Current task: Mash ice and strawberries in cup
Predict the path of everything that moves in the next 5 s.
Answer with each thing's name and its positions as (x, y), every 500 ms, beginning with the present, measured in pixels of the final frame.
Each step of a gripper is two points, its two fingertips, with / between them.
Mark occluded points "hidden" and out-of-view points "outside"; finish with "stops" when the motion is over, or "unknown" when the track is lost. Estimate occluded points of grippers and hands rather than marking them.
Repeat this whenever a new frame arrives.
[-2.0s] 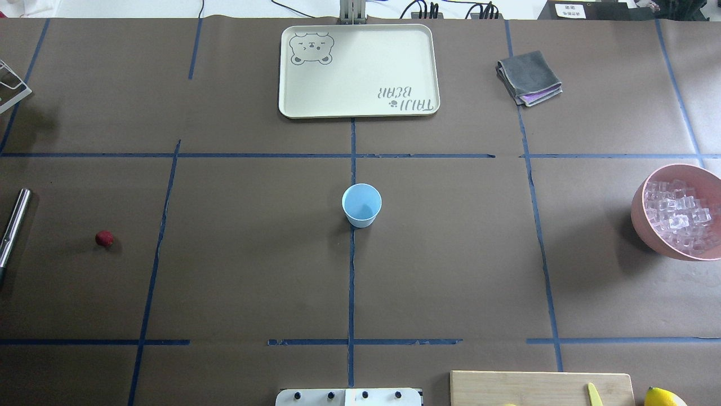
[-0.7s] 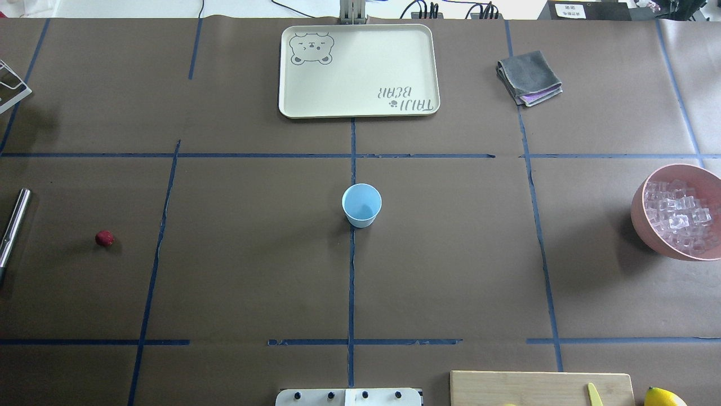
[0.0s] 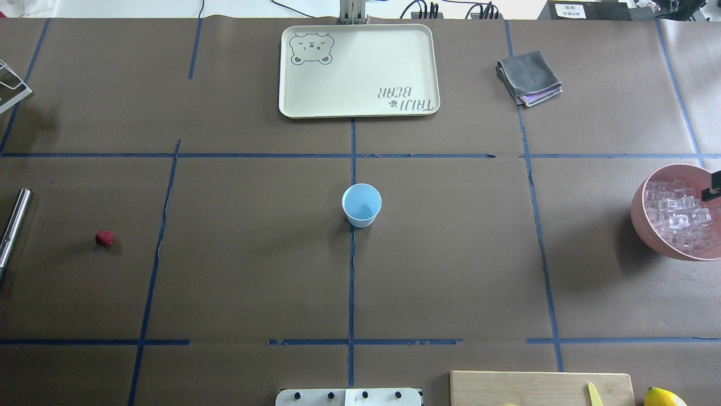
clear ice cube: (678, 222) (678, 222) (678, 222) (678, 222) (678, 222) (678, 222) (678, 222) (675, 222) (662, 212) (584, 183) (435, 194)
robot's right gripper: (703, 198)/outside (671, 209)/(713, 226) (668, 216)/(707, 231) (664, 220)/(702, 234) (666, 220)/(701, 233) (666, 221)/(700, 234) (662, 218)/(691, 229) (665, 219)/(682, 225) (656, 208)/(667, 212) (580, 177)/(590, 182) (434, 189)/(444, 195)

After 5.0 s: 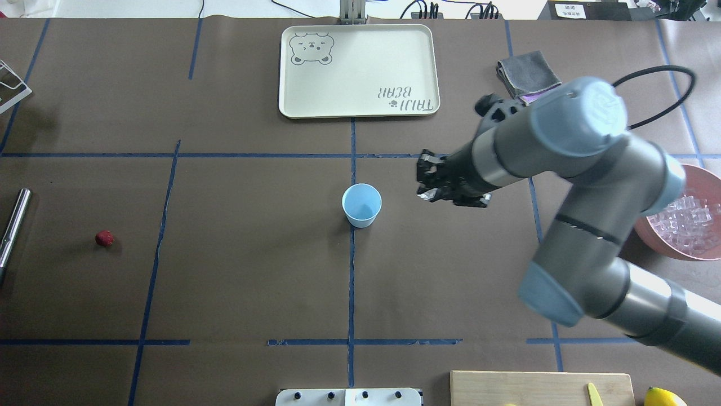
clear ice cube: (426, 195) (389, 200) (362, 206) (358, 211) stops
robot's right gripper: (426, 190)/(435, 196) (366, 197)/(376, 203) (356, 198)/(371, 206) (359, 180)/(398, 204) (493, 155)/(535, 177) (650, 189)/(696, 193) (702, 217)/outside (696, 218)/outside (688, 222)/outside (684, 219)/(715, 214) (690, 217)/(701, 215)

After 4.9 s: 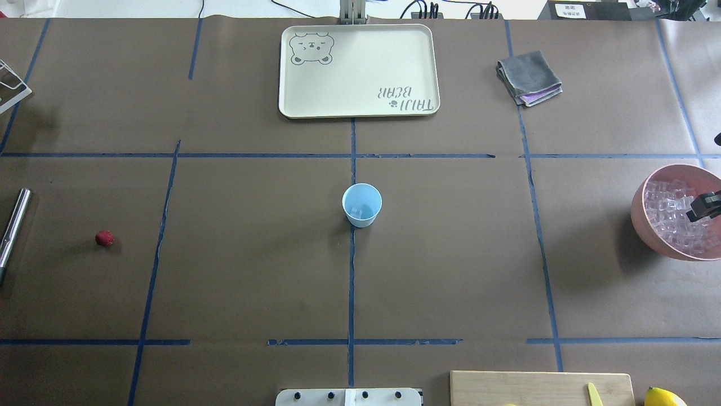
clear ice cube: (693, 217) (685, 210) (626, 196) (531, 191) (435, 201) (361, 208) stops
robot's right gripper: (688, 218)/(704, 215) (687, 213)/(696, 211) (635, 195)/(644, 196) (499, 184)/(509, 188) (388, 205)/(398, 210) (357, 204)/(367, 209) (354, 201)/(368, 208) (363, 187)/(401, 206) (495, 173)/(536, 186) (620, 197)/(666, 200) (668, 207)/(714, 205)

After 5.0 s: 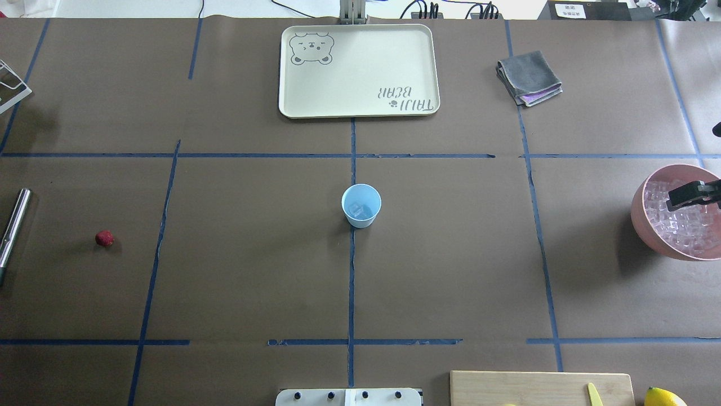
clear ice cube: (678, 205) (678, 205) (678, 205) (678, 205) (675, 199) (652, 181) (530, 174) (414, 189) (385, 191) (366, 195) (365, 206)
robot's right gripper: (668, 207)/(714, 204) (663, 201)/(707, 199) (663, 203)/(707, 201) (666, 204)/(702, 203) (674, 203)/(684, 203) (645, 178)/(655, 179) (523, 168)/(533, 173) (406, 184)/(415, 190) (366, 185)/(374, 192) (361, 189)/(371, 196) (349, 182)/(383, 204)

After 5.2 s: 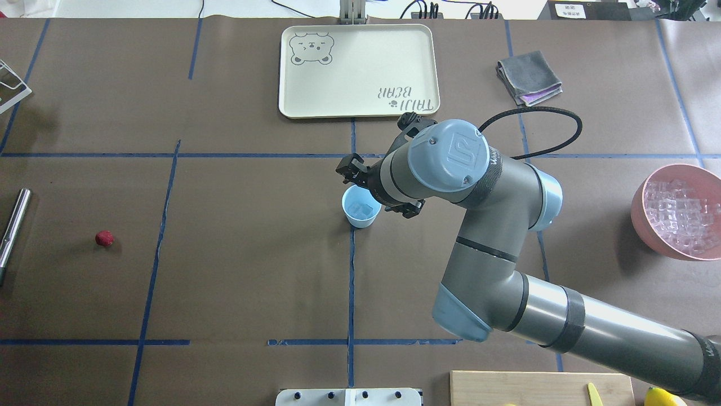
red strawberry: (105, 238) (105, 238) (105, 238) (105, 238) (105, 238) (105, 238) (105, 238) (107, 238) (142, 223) (225, 202) (320, 208)
robot's left gripper: outside outside (1, 187)/(42, 193) (65, 216)/(105, 219) (81, 230)/(120, 233) (84, 235)/(123, 239) (89, 237)/(127, 241) (97, 237)/(127, 240) (132, 226)/(145, 226) (228, 198)/(242, 195) (321, 209)/(335, 205)
robot's right gripper: (349, 178)/(387, 203) (435, 139)/(474, 166) (567, 126)/(608, 145) (627, 141)/(670, 154) stops

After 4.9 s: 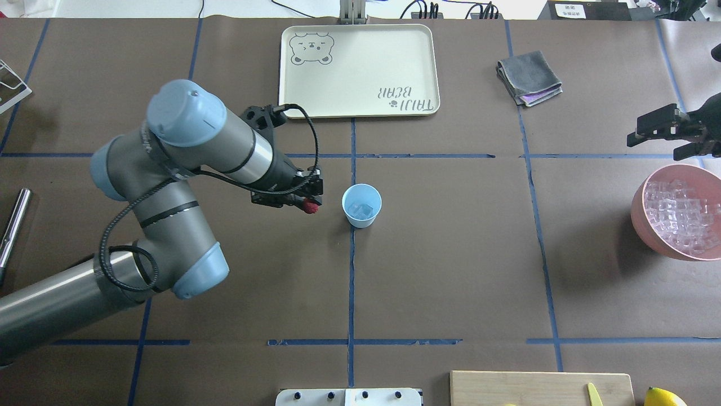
red strawberry: (310, 206) (343, 207) (358, 199) (365, 201) (369, 207) stops
robot's left gripper: (306, 206)/(320, 202) (344, 211)/(358, 207) (357, 200)/(371, 196) (355, 195)/(372, 190) (338, 191)/(376, 180) (255, 170)/(291, 159) (116, 163)/(149, 164) (15, 174)/(50, 179) outside/(25, 201) outside/(21, 210) outside/(33, 216)
robot's right gripper: (629, 142)/(671, 155) (628, 141)/(671, 154) (627, 140)/(670, 153) (626, 140)/(669, 152) (626, 140)/(669, 152) (630, 142)/(672, 154) (664, 134)/(708, 146) (685, 134)/outside (689, 136)/outside stops

